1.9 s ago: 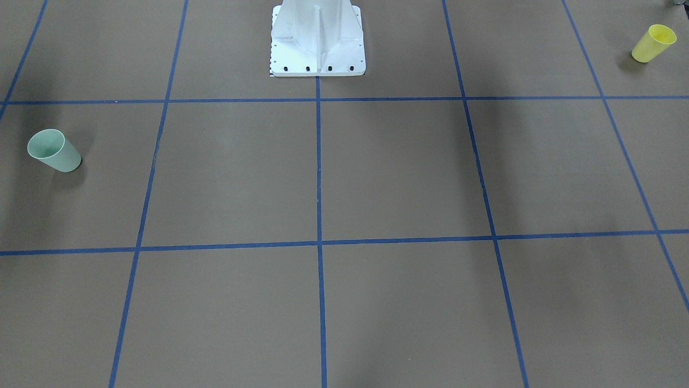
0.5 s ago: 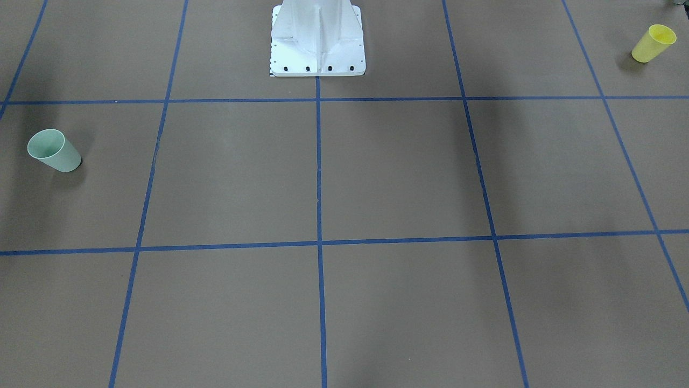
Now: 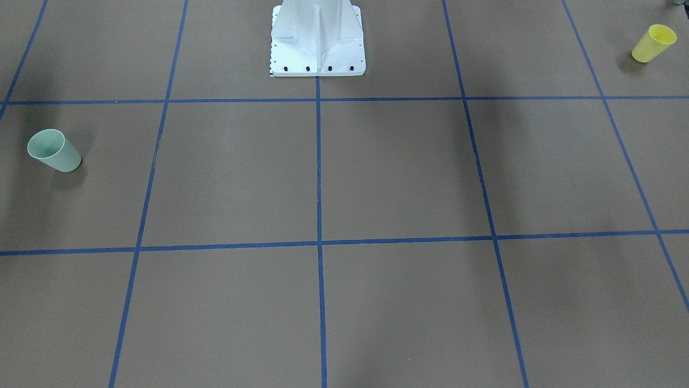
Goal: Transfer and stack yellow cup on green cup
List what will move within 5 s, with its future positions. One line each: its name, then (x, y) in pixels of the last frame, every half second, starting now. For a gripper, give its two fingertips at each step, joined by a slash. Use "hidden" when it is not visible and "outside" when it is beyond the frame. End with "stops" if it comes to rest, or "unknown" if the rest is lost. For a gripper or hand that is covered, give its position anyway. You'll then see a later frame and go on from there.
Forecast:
robot's left gripper: outside outside outside (679, 132)/(655, 146) (659, 136)/(642, 159) (642, 118)/(634, 147) (646, 81)/(651, 111) (631, 55)/(648, 81) (616, 47)/(636, 69) (631, 42)/(651, 64) (637, 42)/(657, 63)

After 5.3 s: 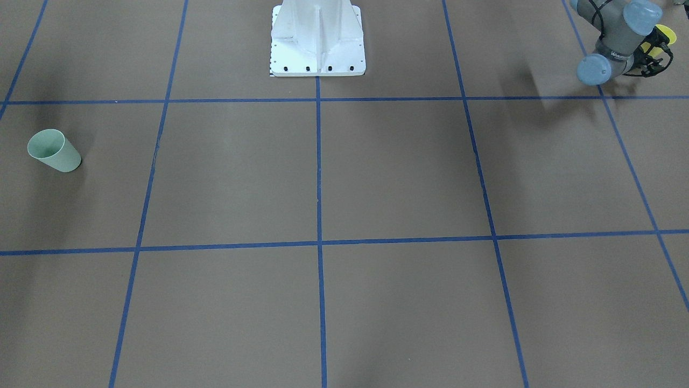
yellow cup: (653, 43) (653, 43) (653, 43) (653, 43) (653, 43) (653, 43) hidden hidden hidden hidden (651, 211)
robot's left gripper: (636, 40)/(658, 61) (638, 36)/(660, 56) (645, 35)/(667, 54) (638, 35)/(661, 54) (637, 35)/(659, 54) (644, 36)/(660, 50) (682, 15)/outside outside outside outside (687, 189)/(674, 205)

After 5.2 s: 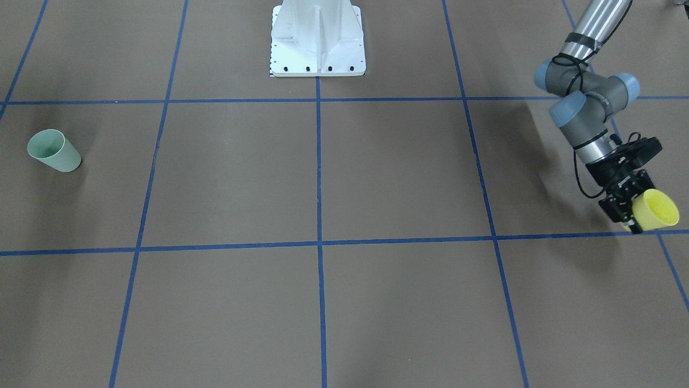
yellow cup: (651, 211) (569, 239) (472, 242) (403, 227) (365, 200) (352, 185) (338, 171) (333, 168) (328, 165) (328, 165) (285, 176)
robot's left gripper: (652, 221)/(636, 235) (563, 271)/(537, 279) (454, 270)/(424, 261) (378, 234)/(354, 213) (372, 227)/(350, 205) (356, 209)/(336, 187) (341, 195)/(323, 173) (335, 191)/(317, 167) (333, 190)/(314, 166) stops
robot's right gripper: outside outside (77, 173)/(30, 191) (171, 172)/(125, 192) (259, 160)/(219, 184) (314, 162)/(276, 184) (325, 160)/(289, 179) (326, 158)/(294, 174) (329, 153)/(299, 169) (327, 155)/(308, 165) (319, 155)/(317, 156)

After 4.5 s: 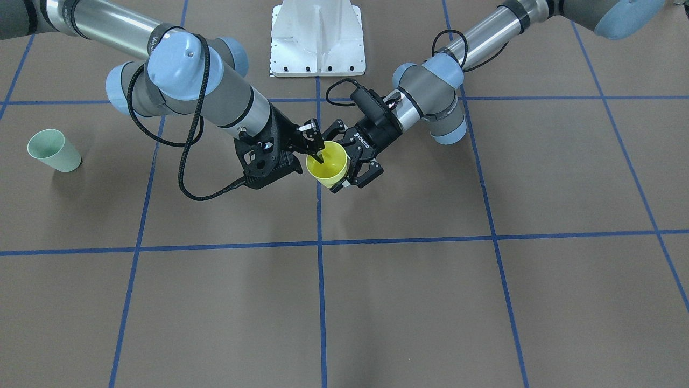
yellow cup: (328, 165) (284, 176) (239, 187) (184, 192) (97, 179) (39, 165) (32, 148) (25, 132) (28, 131) (33, 132) (39, 137)
robot's left gripper: (332, 190)/(314, 166) (337, 189)/(313, 161) (338, 181)/(313, 153) (345, 185)/(317, 157) (428, 232)/(390, 213) (524, 271)/(481, 259) (590, 267)/(548, 260) (625, 249)/(586, 244) (628, 245)/(588, 240) (631, 245)/(591, 240) (635, 245)/(595, 240)
robot's right gripper: (327, 155)/(308, 165) (319, 155)/(317, 156) (266, 174)/(264, 175) (174, 198)/(172, 199) (91, 184)/(89, 184) (9, 160)/(7, 160) outside (6, 132)/(5, 132) (14, 132)/(12, 133) (19, 133)/(17, 134) (20, 133)/(18, 134)

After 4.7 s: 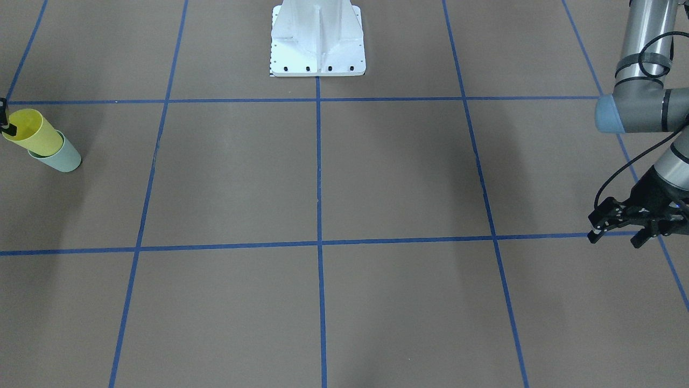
yellow cup: (34, 133) (40, 138) (46, 144) stops
robot's left gripper: (632, 245)/(592, 240) (641, 244)/(601, 239) outside/(654, 231) outside outside outside outside stops
robot's right gripper: (20, 133)/(18, 134) (25, 132)/(11, 135) (26, 131)/outside outside outside outside outside outside stops

